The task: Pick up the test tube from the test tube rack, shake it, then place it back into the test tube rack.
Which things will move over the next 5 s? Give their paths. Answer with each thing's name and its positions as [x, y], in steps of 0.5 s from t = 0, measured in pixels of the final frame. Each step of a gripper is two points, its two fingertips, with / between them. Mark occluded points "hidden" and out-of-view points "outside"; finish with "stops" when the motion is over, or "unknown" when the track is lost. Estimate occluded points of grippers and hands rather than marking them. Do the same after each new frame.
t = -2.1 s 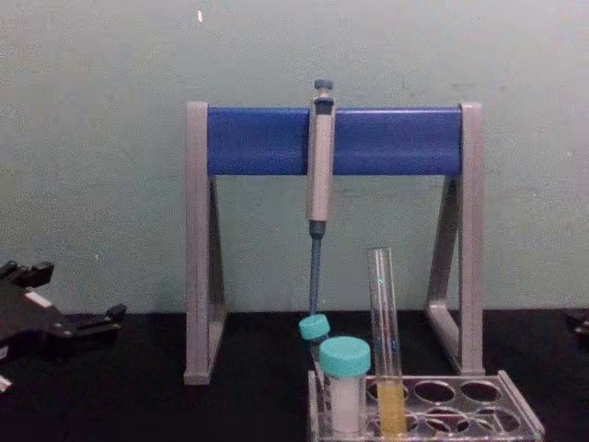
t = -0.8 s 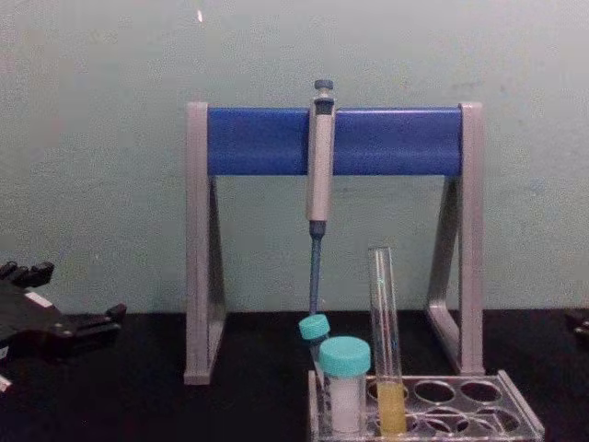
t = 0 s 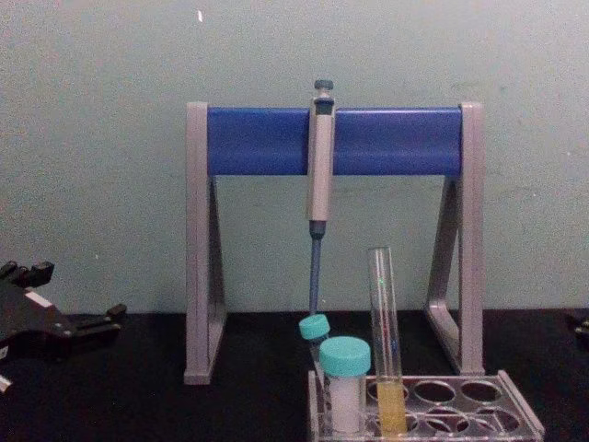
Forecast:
robot's right gripper: [573, 316]/outside [570, 326]/outside [532, 335]/outside [442, 325]/[499, 297] [372, 310]/[426, 285] [339, 321]/[392, 295] [336, 322]/[390, 296] [341, 318]/[384, 298] [356, 312]/[374, 303] [360, 311]/[373, 305] [363, 303]/[376, 296]

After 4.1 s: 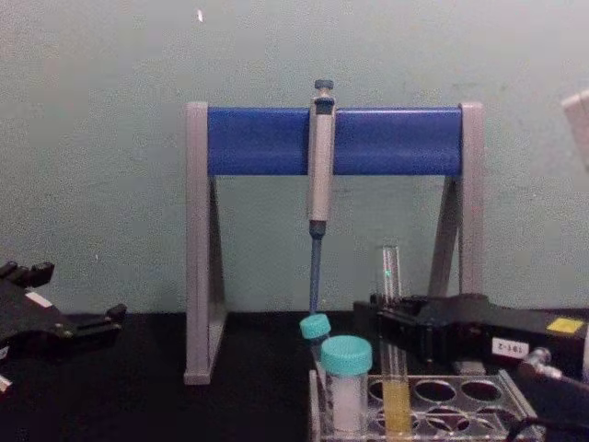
glass test tube with yellow liquid: [394, 367] [396, 366] [399, 365] [404, 352] [411, 283] [425, 256] [441, 243] [431, 240] [415, 240] [433, 248] [459, 258]
robot's right gripper: [360, 311]/[373, 305] [360, 311]/[373, 305] [365, 305]/[378, 297] [374, 299]/[387, 290] [380, 222]/[394, 216] [394, 178]/[408, 173] [409, 188]/[423, 182] [435, 198]/[450, 192] [387, 186]/[401, 182] [400, 176]/[414, 172] [433, 197]/[448, 190]

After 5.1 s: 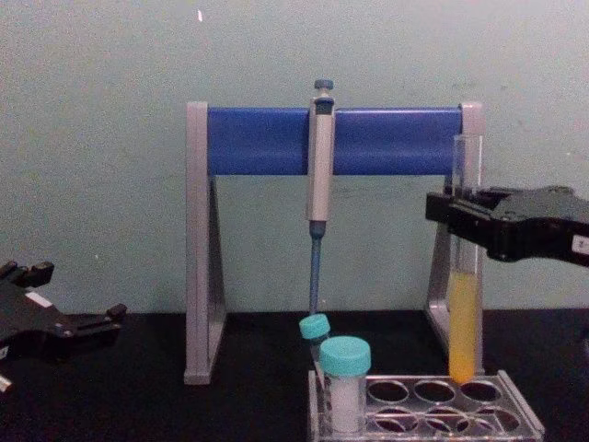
glass test tube with yellow liquid: [465, 260] [458, 252] [452, 244] [448, 244] [455, 279] [419, 246] [422, 243] [425, 241] [426, 239] [420, 259] [410, 285]
robot's right gripper: [432, 202]/[446, 196] [386, 203]/[400, 199] [391, 182]/[406, 178] [433, 184]/[447, 179] [419, 217]/[433, 211] [394, 186]/[407, 182] [402, 181]/[416, 177] [404, 182]/[418, 178] [401, 181]/[415, 176] [390, 194]/[403, 188] [377, 230]/[389, 223]

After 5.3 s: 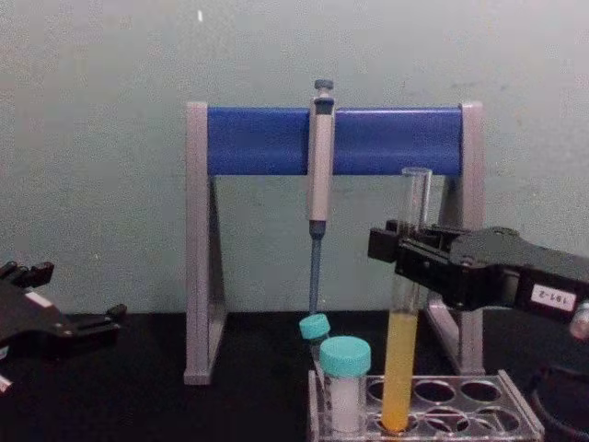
glass test tube with yellow liquid: [405, 300] [402, 320] [397, 344] [396, 356] [396, 367] [398, 368] stops
robot's right gripper: [375, 238]/[388, 231] [371, 259]/[383, 252] [365, 285]/[377, 277] [363, 304]/[376, 296] [363, 311]/[376, 302] [358, 312]/[379, 298] [344, 321]/[389, 290] [341, 325]/[394, 288] [372, 265]/[427, 234] [497, 179]/[564, 161] [543, 305]/outside

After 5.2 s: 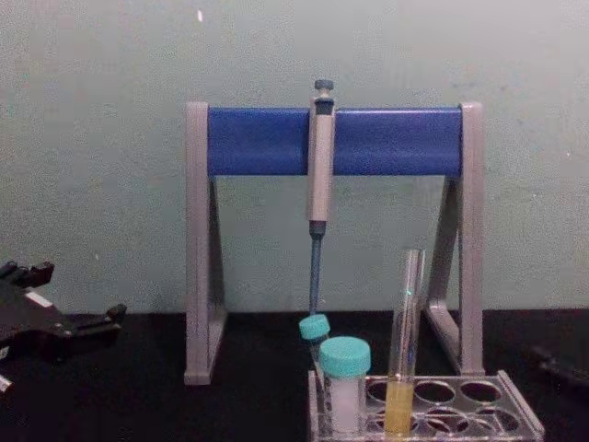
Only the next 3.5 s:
robot's right gripper: [539, 353]/outside [526, 400]/outside [514, 409]/[586, 389] stops

